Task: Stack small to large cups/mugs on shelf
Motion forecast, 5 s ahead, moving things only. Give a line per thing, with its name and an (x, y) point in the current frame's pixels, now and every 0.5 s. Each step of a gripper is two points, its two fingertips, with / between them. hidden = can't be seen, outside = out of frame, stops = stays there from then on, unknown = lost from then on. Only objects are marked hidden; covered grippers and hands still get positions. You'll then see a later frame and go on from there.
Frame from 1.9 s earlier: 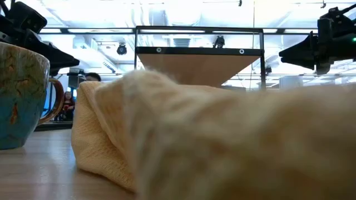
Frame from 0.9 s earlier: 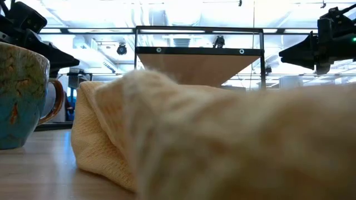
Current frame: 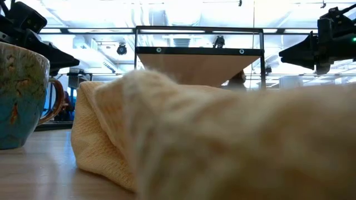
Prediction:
robot's left gripper: (76, 64)/(71, 61) (76, 64)/(71, 61) (76, 64)/(71, 61) (76, 63)/(71, 61) (78, 56)/(73, 53) outside (78, 3)/outside (83, 14)/(81, 5) (84, 17)/(81, 9) stops
robot's right gripper: (278, 56)/(280, 60) (278, 56)/(280, 60) (278, 56)/(280, 60) (278, 50)/(280, 59) (278, 46)/(279, 57) (280, 33)/(280, 45) (279, 18)/(279, 29) (290, 43)/(295, 44) (286, 65)/(290, 65) (298, 73)/(301, 74) (302, 79)/(306, 81)

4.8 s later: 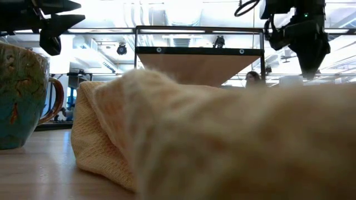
red cup: hidden hidden hidden hidden (320, 92) (247, 47) (201, 49) hidden hidden hidden hidden
robot's left gripper: (84, 18)/(81, 10) (84, 18)/(81, 10) (84, 19)/(82, 11) (84, 21)/(83, 13) (84, 21)/(83, 13) (85, 23)/(83, 15) (86, 28)/(85, 21) stops
robot's right gripper: (307, 77)/(310, 79) (310, 84)/(312, 86) (311, 99)/(312, 98) (312, 99)/(312, 99) (318, 77)/(318, 77) (252, 42)/(252, 42) (210, 45)/(210, 45) (205, 58)/(205, 59) (200, 56)/(200, 56) (196, 62)/(197, 62) (193, 53)/(196, 54)

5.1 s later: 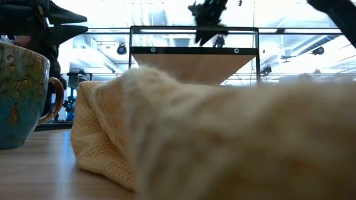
robot's left gripper: (87, 30)/(86, 22) (87, 30)/(86, 22) (87, 30)/(86, 22) (87, 31)/(86, 24) (87, 31)/(86, 24) (87, 29)/(86, 21) (87, 33)/(85, 26) (87, 34)/(86, 26) (87, 36)/(86, 28) stops
robot's right gripper: (196, 45)/(200, 47) (209, 49)/(211, 51) (195, 56)/(197, 57) (182, 52)/(184, 53) (234, 7)/(235, 10) outside outside outside outside outside outside

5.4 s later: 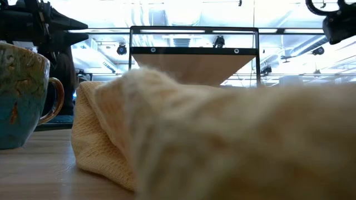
grey and white patterned mug: hidden (335, 29) (271, 31) (208, 34) (196, 38) (194, 41) (192, 43) (190, 44) stops
robot's left gripper: (87, 37)/(86, 30) (87, 38)/(86, 31) (87, 38)/(87, 31) (87, 38)/(87, 31) (87, 39)/(87, 32) (87, 40)/(87, 32) (87, 40)/(87, 32) (87, 40)/(87, 33) (87, 40)/(87, 33) (87, 40)/(87, 33) (82, 41)/(81, 36)
robot's right gripper: outside (337, 25)/(337, 25) (244, 24)/(245, 24) (199, 40)/(199, 40) (201, 43)/(201, 43) (200, 45)/(200, 45) (196, 50)/(197, 51) (194, 49)/(197, 50) (192, 34)/(196, 38) (213, 24)/(214, 25) (220, 4)/(221, 4)

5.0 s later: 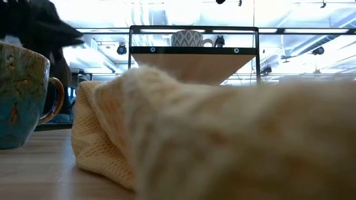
robot's left gripper: (82, 41)/(81, 36) (34, 39)/(33, 37) (40, 49)/(39, 47) (65, 27)/(64, 24) (51, 36)/(50, 33) (20, 63)/(19, 59) (14, 76)/(12, 67) (15, 52)/(14, 39) outside outside outside
robot's right gripper: (220, 4)/(221, 4) outside/(235, 0) outside/(258, 3) (261, 0)/(270, 8) (260, 2)/(269, 10) (260, 2)/(269, 9) (260, 3)/(268, 10) stops

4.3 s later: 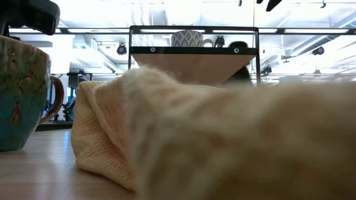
teal and brown glazed mug: (18, 93) (17, 89) (15, 86) (22, 87) (19, 90) (19, 93) (20, 97) (21, 98) (21, 98) (22, 83) (24, 57)
robot's left gripper: outside outside (2, 99)/(1, 99) (43, 95)/(42, 95) (53, 94)/(52, 94) (47, 96)/(38, 96) (59, 71)/(47, 70) (17, 55)/(27, 48) outside outside outside

